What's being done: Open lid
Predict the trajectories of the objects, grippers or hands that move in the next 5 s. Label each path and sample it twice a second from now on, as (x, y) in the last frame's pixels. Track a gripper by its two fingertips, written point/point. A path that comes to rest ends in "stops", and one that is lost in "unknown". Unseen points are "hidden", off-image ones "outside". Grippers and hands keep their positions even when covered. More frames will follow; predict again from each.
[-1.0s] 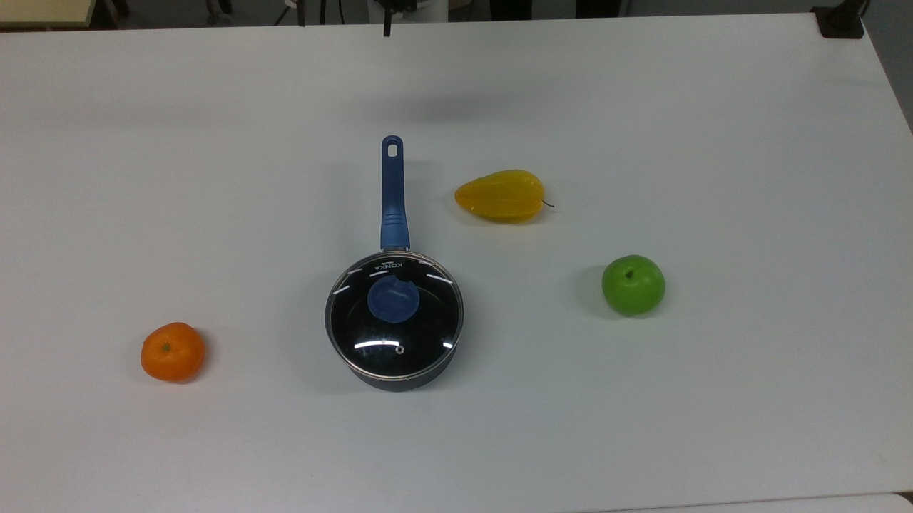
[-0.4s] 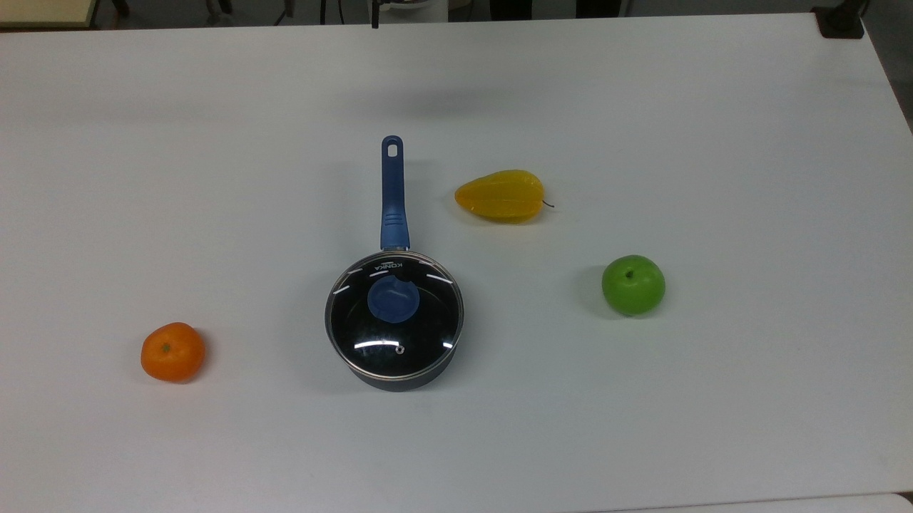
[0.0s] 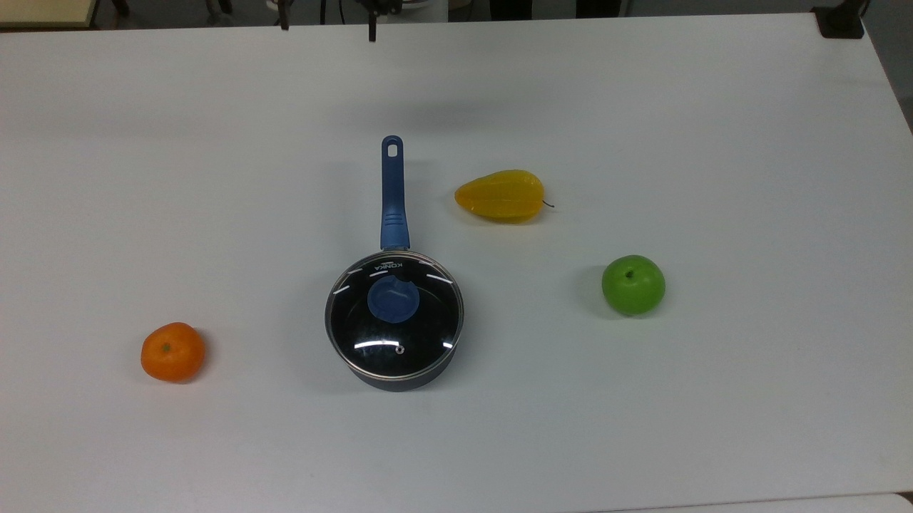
glass lid with blue knob: (394, 313) (394, 313) (394, 313) (394, 313) (396, 315) (393, 309) (312, 239) (267, 201) (276, 206) (278, 219) (278, 219)
gripper: (289, 26)/(368, 36) (281, 142)/(360, 157) (337, 257)/(411, 274) (362, 294)/(433, 310) (368, 301)/(421, 313) (366, 296)/(416, 308) (281, 228)/(332, 244) (228, 168)/(272, 183) (249, 191)/(289, 204) (247, 201)/(297, 216) (206, 139)/(273, 164)

